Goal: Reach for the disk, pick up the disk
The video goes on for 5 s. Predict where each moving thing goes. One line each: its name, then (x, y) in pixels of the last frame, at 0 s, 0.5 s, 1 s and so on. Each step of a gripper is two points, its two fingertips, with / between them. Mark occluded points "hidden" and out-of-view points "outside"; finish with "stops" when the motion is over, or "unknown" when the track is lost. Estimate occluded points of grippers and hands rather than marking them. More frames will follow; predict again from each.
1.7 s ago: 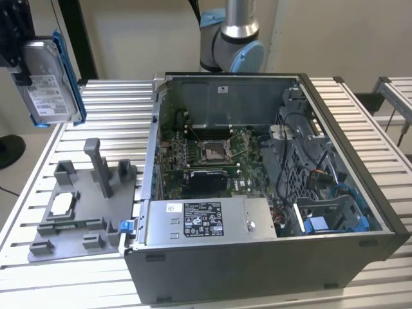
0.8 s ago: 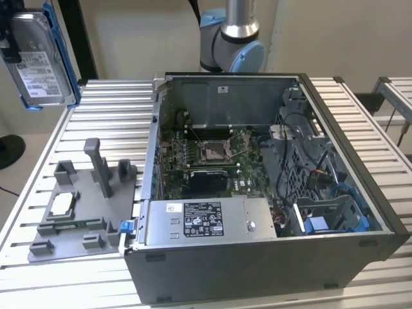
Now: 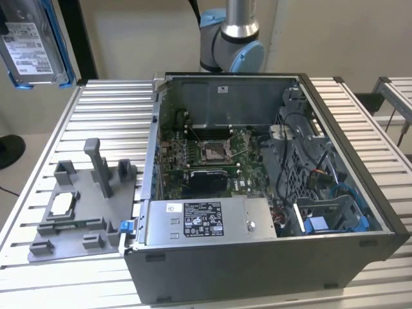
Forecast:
hard disk in blue caddy: (29, 35) (38, 35) (47, 34) (56, 34) (66, 34) (78, 34) (90, 34) (102, 33) (114, 33) (125, 33) (137, 33)
gripper: outside outside outside (7, 40)/(7, 40) (30, 40)/(30, 40) (52, 40)/(52, 40) (72, 40)/(72, 40) (92, 40)/(92, 40) (111, 40)/(111, 40) (128, 40)/(128, 40) (145, 40)/(145, 40)

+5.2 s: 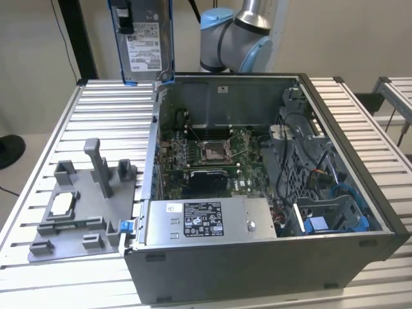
hard disk in blue caddy: (142, 33) (154, 33) (167, 33) (179, 33) (190, 33) (202, 33) (214, 33) (225, 33) (237, 33) (248, 33) (258, 33)
gripper: (152, 40)/(152, 40) (168, 40)/(168, 40) (183, 40)/(183, 40) (197, 40)/(197, 40) (211, 40)/(211, 40) (224, 40)/(224, 40) (237, 40)/(237, 40) (249, 40)/(249, 40) (261, 40)/(261, 40) (272, 40)/(272, 40) (283, 41)/(283, 41)

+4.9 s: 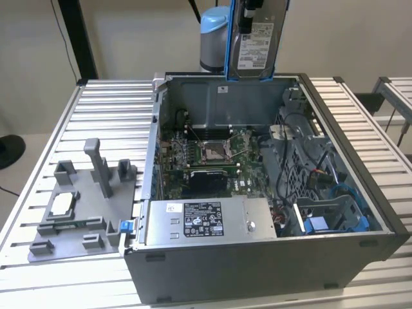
hard disk in blue caddy: (256, 33) (265, 33) (277, 33) (288, 33) (298, 33) (306, 33) (309, 33) (312, 34) (315, 36) (319, 41) (324, 46)
gripper: (281, 41)/(281, 41) (291, 41)/(291, 41) (301, 41)/(301, 41) (310, 41)/(310, 41) (320, 41)/(320, 41) (327, 41)/(327, 41) (329, 41)/(329, 41) (331, 41)/(331, 41) (335, 44)/(335, 44) (340, 49)/(340, 49) (346, 54)/(346, 54)

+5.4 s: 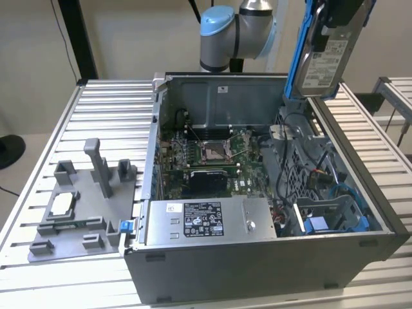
hard disk in blue caddy: (327, 50) (332, 55) (339, 63) (344, 71) (349, 79) (352, 90) (355, 100) (357, 108) (359, 113) (366, 123) (371, 130)
gripper: (352, 60)/(352, 60) (359, 65)/(359, 65) (366, 71)/(366, 71) (374, 79)/(374, 79) (382, 89)/(382, 89) (386, 98)/(386, 98) (393, 107)/(393, 107) (399, 115)/(399, 115) (402, 120)/(402, 120) (407, 125)/(407, 125) outside

